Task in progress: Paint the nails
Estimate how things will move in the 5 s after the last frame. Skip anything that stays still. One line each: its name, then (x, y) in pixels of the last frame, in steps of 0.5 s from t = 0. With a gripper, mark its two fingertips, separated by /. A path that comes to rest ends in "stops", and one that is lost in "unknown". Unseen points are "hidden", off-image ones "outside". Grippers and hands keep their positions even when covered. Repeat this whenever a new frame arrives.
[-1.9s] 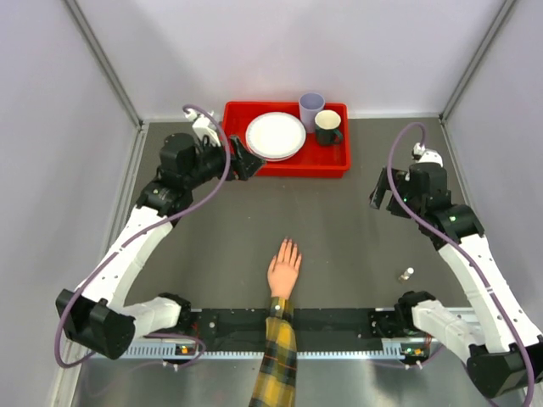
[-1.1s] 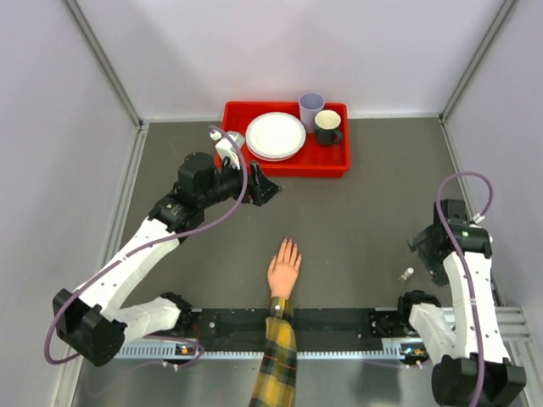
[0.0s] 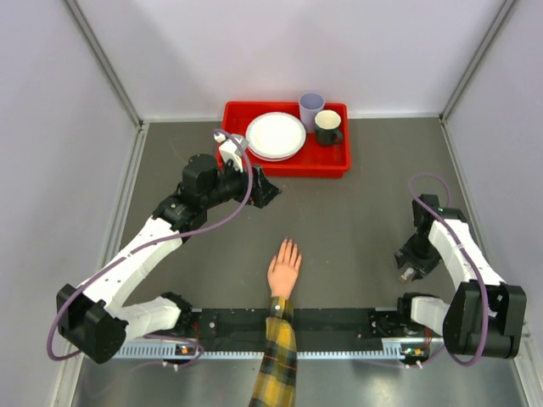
nail polish bottle: (405, 276) (403, 276) (373, 229) (344, 208) (329, 210) (328, 213) (325, 213) (324, 214) (325, 215) (321, 210) (317, 207)
white brush cap: (410, 271) (407, 270) (376, 225) (348, 205) (335, 206) (334, 208) (332, 209) (331, 209) (330, 209) (326, 203) (323, 198)
robot's left gripper: (260, 182)/(281, 190) (260, 182)/(281, 190) (268, 190)/(285, 198) (295, 195)/(310, 216) (318, 197)/(330, 219) (325, 198)/(336, 218) (329, 204)/(335, 215) (333, 209)/(336, 215) (332, 219)/(333, 224) (327, 214)/(328, 219) (325, 211)/(327, 216)
robot's right gripper: (402, 269)/(414, 279) (407, 272)/(411, 275) (380, 230)/(383, 232) (344, 203)/(347, 205) (335, 204)/(338, 206) (333, 208)/(335, 211) (330, 209)/(332, 212) (319, 199)/(339, 209) (321, 192)/(334, 187) (320, 200)/(330, 195) (319, 202)/(327, 198)

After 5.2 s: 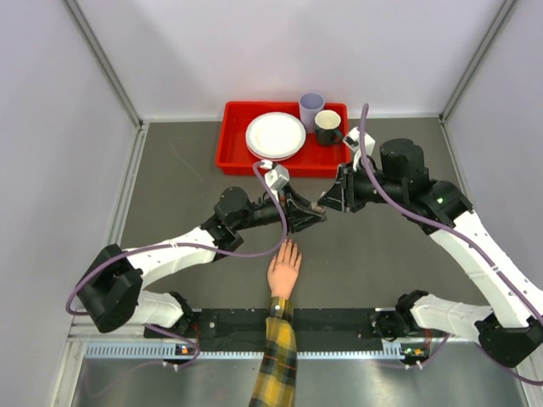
nail polish bottle: (316, 208) (313, 210) (316, 212) (315, 209) (312, 205) (303, 191) (299, 192) (298, 193) (296, 202) (292, 218) (287, 204)
white brush cap: (322, 198) (317, 200) (320, 201) (318, 199) (316, 195) (304, 181) (301, 182) (299, 183) (297, 191) (293, 206) (289, 194)
robot's left gripper: (325, 212)/(326, 217) (323, 212)/(326, 221) (322, 213)/(325, 223) (324, 213)/(326, 218) (324, 211)/(325, 216) (309, 191)/(313, 196) (305, 193)/(309, 197) (303, 194)/(307, 199) (303, 197)/(307, 202) (300, 231)/(297, 237) (293, 188)/(296, 194)
robot's right gripper: (319, 201)/(323, 199) (314, 201)/(315, 201) (321, 202)/(322, 202) (317, 202)/(318, 201) (315, 201)/(319, 198) (304, 175)/(318, 174) (299, 183)/(306, 182) (297, 183)/(305, 182) (298, 186)/(299, 186) (289, 215)/(289, 213) (290, 182)/(304, 174)

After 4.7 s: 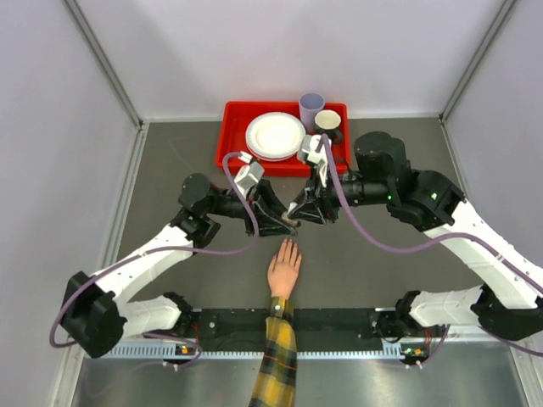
nail polish bottle: (290, 220) (286, 195) (282, 181) (280, 182) (282, 200) (287, 225) (274, 187) (269, 177) (268, 179) (269, 184) (269, 208)
white brush cap: (292, 208) (288, 186) (285, 173) (282, 173) (283, 190) (287, 212) (276, 178) (272, 169) (271, 171) (270, 175) (266, 198)
robot's left gripper: (300, 225)/(298, 231) (292, 185)/(296, 190) (290, 184)/(294, 188) (288, 184)/(293, 188) (290, 188)/(294, 193) (298, 232)/(296, 239) (285, 183)/(289, 188) (278, 178)/(283, 182) (280, 177)/(284, 181) (280, 186)/(284, 190) (287, 224)/(285, 232)
robot's right gripper: (288, 213)/(290, 206) (283, 172)/(298, 167) (283, 170)/(292, 168) (278, 173)/(290, 170) (282, 176)/(283, 176) (284, 215)/(284, 213) (276, 172)/(292, 164) (269, 165)/(285, 160) (264, 165)/(274, 161) (268, 172)/(269, 171) (264, 214)/(263, 211)

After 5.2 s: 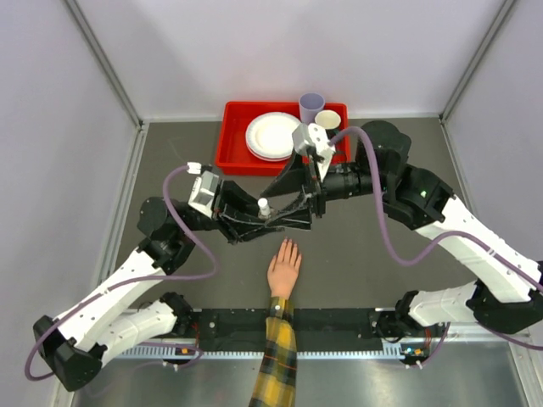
nail polish bottle: (266, 214) (259, 183) (264, 198) (271, 220) (271, 208) (269, 198) (269, 197) stops
white brush cap: (263, 204) (259, 173) (262, 187) (266, 208) (268, 197) (267, 189) (268, 187) (269, 185) (269, 183) (272, 179) (275, 175)
robot's left gripper: (285, 216)/(284, 225) (275, 182)/(279, 188) (274, 181)/(278, 187) (287, 230)/(285, 238) (286, 214)/(286, 222) (281, 197)/(284, 204) stops
robot's right gripper: (264, 219)/(261, 194) (255, 174)/(271, 161) (254, 171)/(257, 168) (260, 217)/(259, 213) (260, 206)/(263, 184) (260, 187)/(271, 173) (263, 186)/(269, 179) (265, 186)/(271, 179) (268, 186)/(271, 182) (269, 180)/(272, 176) (274, 175)/(277, 171)

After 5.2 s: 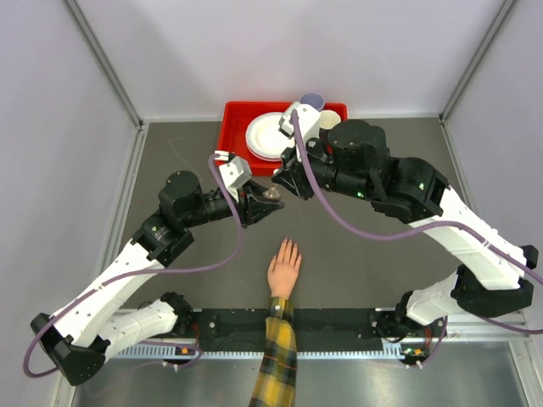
nail polish bottle: (271, 194) (271, 194) (263, 197) (262, 193) (259, 183) (247, 167) (243, 159) stops
white brush cap: (277, 173) (279, 170) (300, 180) (310, 194) (307, 209) (292, 220) (288, 227) (287, 231) stops
robot's left gripper: (281, 197)/(284, 203) (281, 197)/(284, 203) (273, 200)/(276, 207) (267, 194)/(271, 200) (269, 184)/(274, 189) (249, 164)/(254, 167) (248, 161)/(253, 164) stops
robot's right gripper: (274, 175)/(277, 171) (277, 172)/(280, 168) (296, 179)/(299, 176) (318, 201)/(321, 199) (304, 208)/(307, 207) (289, 215)/(291, 213) (287, 223)/(289, 221) (287, 228)/(289, 226) stops

